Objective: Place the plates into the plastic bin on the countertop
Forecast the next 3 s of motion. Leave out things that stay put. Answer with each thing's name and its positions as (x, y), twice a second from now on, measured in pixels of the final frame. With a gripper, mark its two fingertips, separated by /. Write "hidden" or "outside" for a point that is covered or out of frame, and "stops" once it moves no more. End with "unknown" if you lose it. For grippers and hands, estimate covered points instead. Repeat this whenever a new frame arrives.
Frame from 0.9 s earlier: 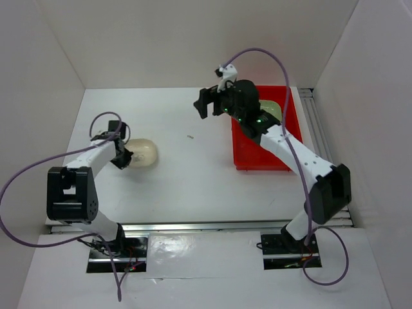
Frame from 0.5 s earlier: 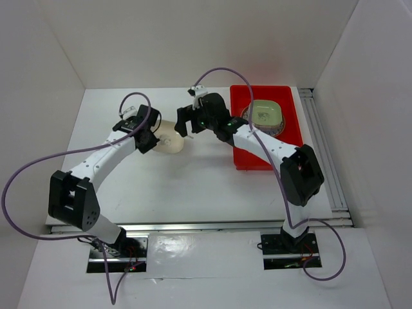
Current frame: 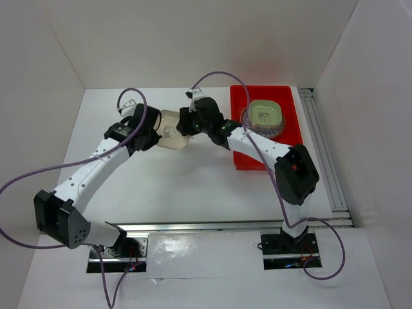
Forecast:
cream square plate: (172, 130) (193, 126) (257, 91) (265, 94) (265, 113) stops
robot's left gripper: (155, 140)/(155, 140) (145, 145)/(163, 133) (144, 153)/(165, 144) (141, 158)/(164, 153) (140, 158)/(163, 154) (135, 146)/(159, 143) (103, 149)/(130, 146)
robot's right gripper: (177, 128)/(185, 126) (195, 123)/(195, 123) (281, 86)/(281, 86) (280, 92)/(280, 92) (272, 96)/(292, 94) (241, 85)/(264, 82) (265, 123)/(292, 121)

